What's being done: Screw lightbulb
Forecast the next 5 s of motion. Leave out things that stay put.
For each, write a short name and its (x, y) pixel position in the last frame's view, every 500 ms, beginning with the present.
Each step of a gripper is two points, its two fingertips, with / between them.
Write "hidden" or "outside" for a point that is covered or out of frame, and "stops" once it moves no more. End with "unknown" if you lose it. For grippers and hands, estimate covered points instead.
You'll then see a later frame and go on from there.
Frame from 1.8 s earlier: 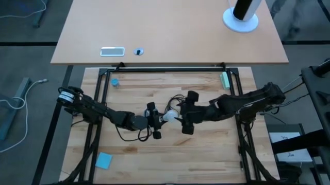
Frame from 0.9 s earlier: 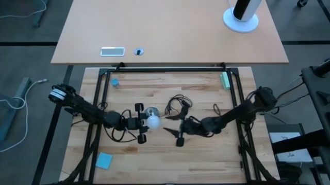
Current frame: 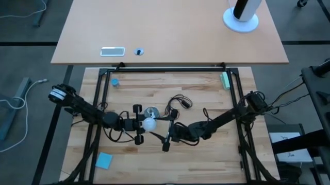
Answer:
white light bulb: (150, 124) (150, 125) (150, 125) (151, 125) (150, 122) (151, 117) (154, 109) (156, 102) (151, 104) (150, 105) (150, 108)
robot's left gripper: (156, 121)/(156, 125) (156, 123)/(156, 127) (157, 123)/(157, 127) (157, 123)/(157, 127) (157, 122)/(157, 126) (157, 118)/(158, 125) (152, 109)/(154, 116) (139, 102)/(141, 104) (139, 100)/(139, 100) (139, 101)/(139, 101) (141, 103)/(141, 103)
robot's right gripper: (150, 131)/(153, 118) (149, 128)/(152, 115) (148, 128)/(151, 116) (147, 127)/(148, 116) (147, 124)/(148, 118) (147, 120)/(149, 114) (152, 109)/(154, 104) (152, 106)/(153, 103) (147, 107)/(148, 104) (147, 108)/(148, 105) (147, 110)/(148, 106)

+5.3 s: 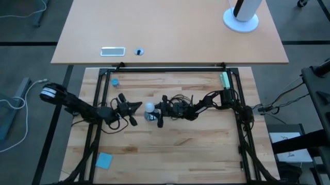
robot's left gripper: (142, 103)/(142, 103) (152, 105)/(152, 105) (153, 105)/(153, 105) stops
robot's right gripper: (148, 111)/(148, 107) (148, 112)/(149, 107) (148, 113)/(149, 107) (148, 115)/(149, 108) (149, 116)/(150, 109) (154, 116)/(155, 109) (162, 115)/(163, 108) (163, 103)/(163, 96) (164, 99)/(164, 93) (163, 101)/(163, 96) (163, 101)/(163, 97)

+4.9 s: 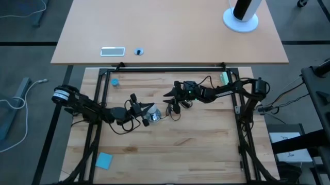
robot's left gripper: (154, 103)/(154, 103) (154, 103)/(154, 103) (154, 102)/(154, 103) (145, 109)/(145, 109) stops
robot's right gripper: (163, 101)/(163, 96) (163, 100)/(163, 97) (160, 101)/(160, 101) (159, 104)/(159, 104) (157, 106)/(157, 106) (157, 109)/(157, 109) (155, 105)/(155, 105) (156, 109)/(156, 109) (158, 106)/(158, 106) stops

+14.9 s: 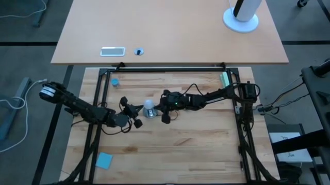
robot's right gripper: (154, 108)/(154, 108) (157, 105)/(157, 105) (157, 97)/(157, 97) (159, 97)/(159, 97) (180, 98)/(180, 98) (179, 88)/(179, 88) (166, 100)/(166, 100) (157, 97)/(157, 97) (151, 103)/(151, 102) stops

